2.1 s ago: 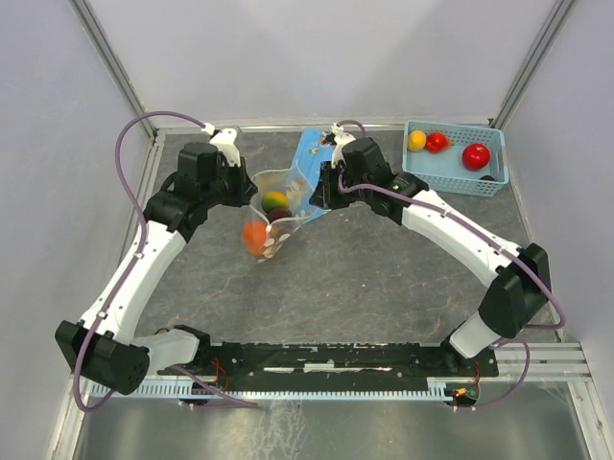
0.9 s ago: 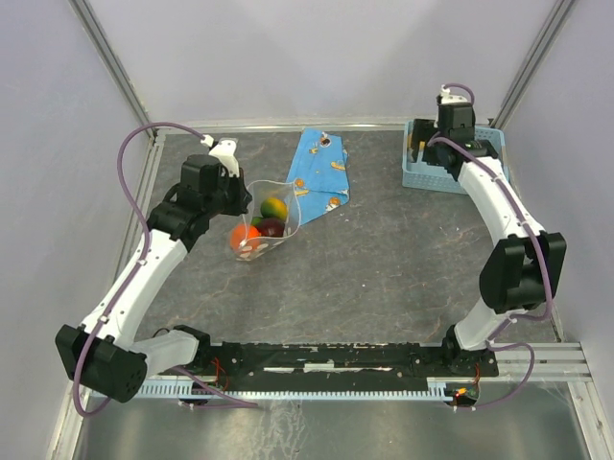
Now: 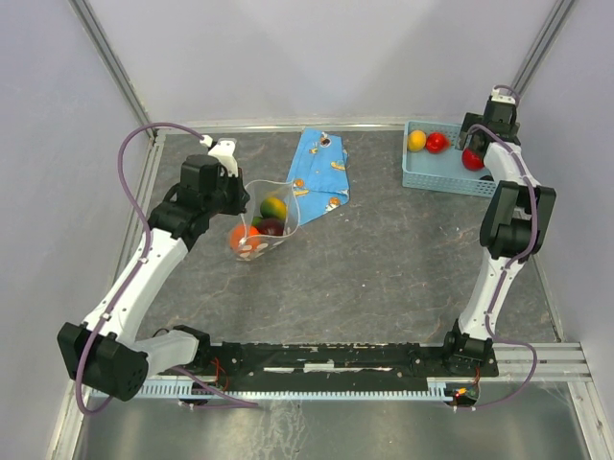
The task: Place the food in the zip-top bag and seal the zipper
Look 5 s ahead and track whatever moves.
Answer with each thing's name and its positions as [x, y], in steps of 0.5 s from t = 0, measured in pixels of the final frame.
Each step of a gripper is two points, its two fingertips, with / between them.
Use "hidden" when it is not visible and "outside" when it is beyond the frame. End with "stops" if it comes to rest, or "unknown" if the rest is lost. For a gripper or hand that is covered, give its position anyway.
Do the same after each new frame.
red apple: [474, 157] [471, 157] [468, 156] [466, 150] [448, 146] [403, 154] [348, 165] [291, 191] [270, 200] [274, 200] [275, 202]
green-yellow mango: [273, 209] [272, 209] [272, 209] [273, 209] [273, 209] [273, 209] [273, 209] [273, 209] hidden [263, 202] [262, 202]
robot's right gripper: [466, 145]/[496, 152] [458, 156]/[485, 161] [455, 157]/[479, 162] [455, 150]/[481, 154] [428, 145]/[455, 147] [384, 152]/[412, 148] [331, 177]/[356, 164] [277, 211]/[295, 190] [259, 221]/[274, 202] [266, 211]/[287, 195] [264, 207]/[288, 195]

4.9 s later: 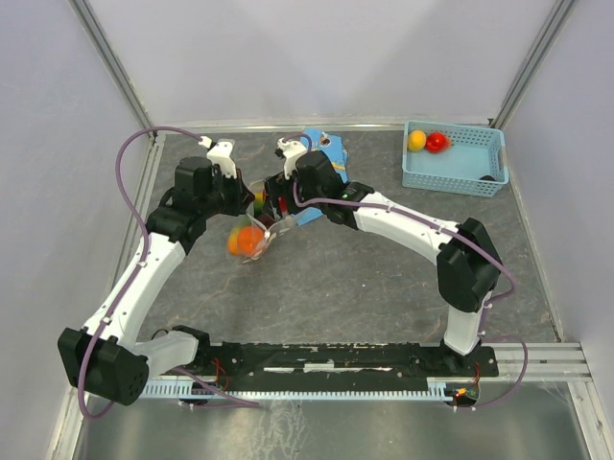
clear zip-top bag: [261, 220] [261, 220] [261, 220] [262, 219] [263, 217] [264, 215] [271, 210] stops
red apple: [275, 201] [268, 208] [261, 216] [249, 215] [249, 215] [249, 214] [259, 209] stops
orange fruit: [251, 240] [253, 241] [254, 243] [254, 243] [254, 243] [254, 243] [269, 239] stops
green-yellow mango: [262, 202] hidden hidden hidden hidden [256, 205] [275, 203] stops
dark purple fruit: [267, 221] hidden hidden hidden hidden hidden [281, 217] [281, 219] stops
robot's right gripper: [264, 208]/[288, 195] [258, 202]/[283, 198] [251, 197]/[277, 202] [253, 196]/[279, 199] [282, 191]/[307, 185] [301, 199]/[306, 197] [297, 189]/[297, 189] [302, 188]/[310, 184] [359, 153]/[377, 148] [400, 147]/[421, 147] [416, 132]/[435, 140]

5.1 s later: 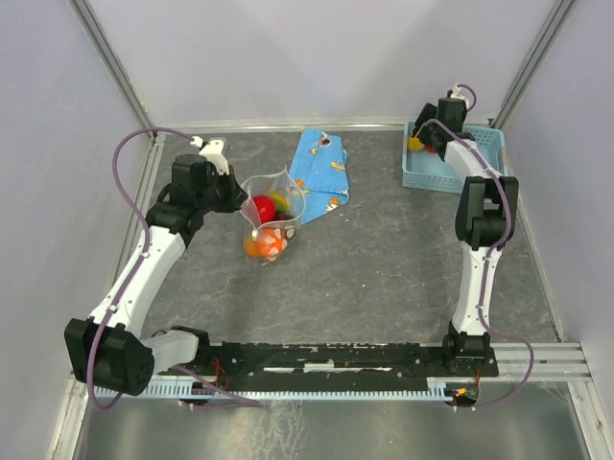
yellow lemon: [416, 141] [418, 142] [420, 146] [423, 148] [415, 143] [372, 155] [328, 173] [282, 191] [280, 199] [287, 200] [292, 216]
robot's right gripper: [412, 131]/[430, 140] [410, 137]/[425, 148] [410, 138]/[424, 148] [416, 142]/[432, 151] [408, 140]/[426, 146] [365, 157]/[384, 157] [319, 183]/[338, 176] [273, 202]/[289, 190] [271, 208]/[289, 196] [275, 199]/[296, 189] [275, 196]/[299, 185]

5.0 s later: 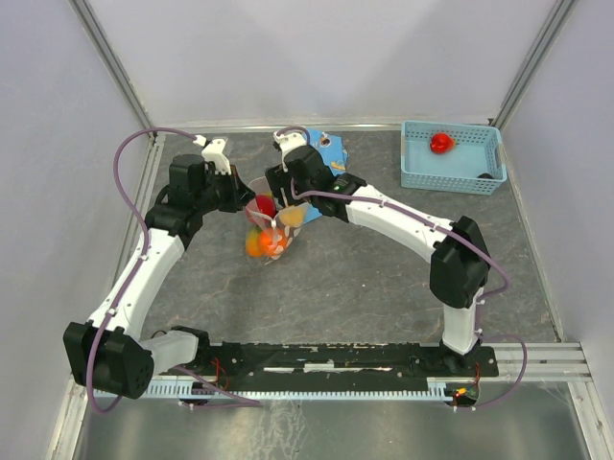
robot's right gripper: [275, 195]/[299, 184] [287, 185]/[312, 170] [357, 162]/[386, 153] [408, 158]/[437, 156] [429, 150]/[457, 154] [427, 141]/[453, 148] [431, 138]/[453, 151] [440, 134]/[454, 149] [437, 144]/[450, 158] [440, 135]/[453, 147] [430, 134]/[444, 144]

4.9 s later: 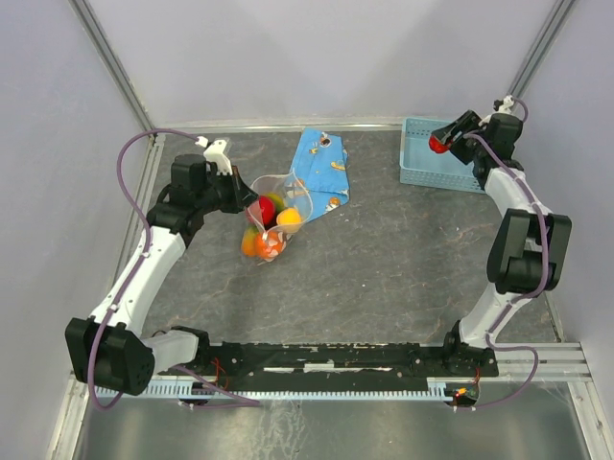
small red pepper: [439, 143] [398, 144] [355, 168] [304, 193] [287, 213] [284, 212] [280, 208] [274, 214] [274, 218] stops
robot's right gripper: [433, 134]/[447, 145] [390, 140]/[406, 144] [347, 169]/[362, 167] [296, 197]/[308, 191] [278, 215]/[290, 210] [277, 210]/[291, 205] [271, 208]/[289, 203] [266, 206]/[289, 200] [281, 202]/[302, 192] [302, 217]/[318, 209] [307, 211]/[325, 204]

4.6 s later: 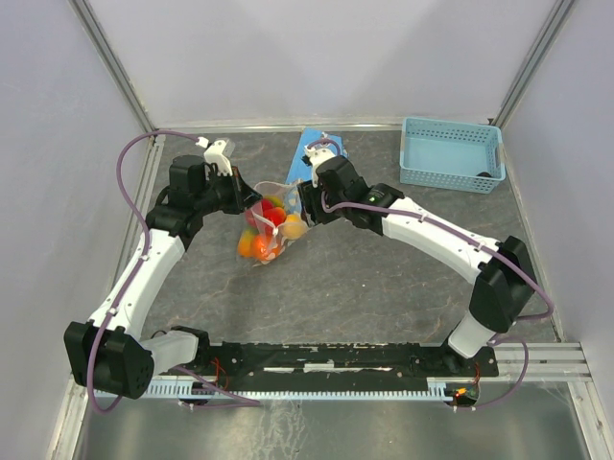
clear zip-top bag: [274, 220] [275, 220] [276, 220] [281, 221] [287, 223] [284, 227] [282, 232] stops
red apple: [259, 213] [259, 213] [260, 213] [268, 215] [276, 216] [275, 219] stops
yellow lemon: [294, 227] [292, 228] [291, 228] [298, 228] [305, 228] [300, 234] [295, 240] stops
small red pepper: [274, 218] [274, 220] [274, 221] [277, 223] [281, 225] [278, 228] [274, 232] stops
orange fruit: [266, 246] [265, 246] [265, 247] [275, 250] [285, 254] [278, 257] [272, 260] stops
green-yellow mango: [272, 205] [272, 206] [274, 206] [284, 210] [295, 213] [293, 216] [291, 220] stops
robot's left gripper: [261, 196]/[261, 196] [261, 196]/[261, 196] [261, 196]/[261, 196] [261, 196]/[261, 196] [260, 204]/[260, 204] [261, 206]/[261, 206] [258, 207]/[258, 207] stops
robot's right gripper: [302, 216]/[319, 209] [309, 210]/[325, 204] [311, 217]/[311, 217] [306, 198]/[306, 198] [321, 202]/[321, 202] [315, 203]/[321, 201] [367, 178]/[387, 172] [434, 161]/[458, 161] [466, 158]/[489, 162] [468, 171]/[492, 175] [470, 180]/[493, 186]

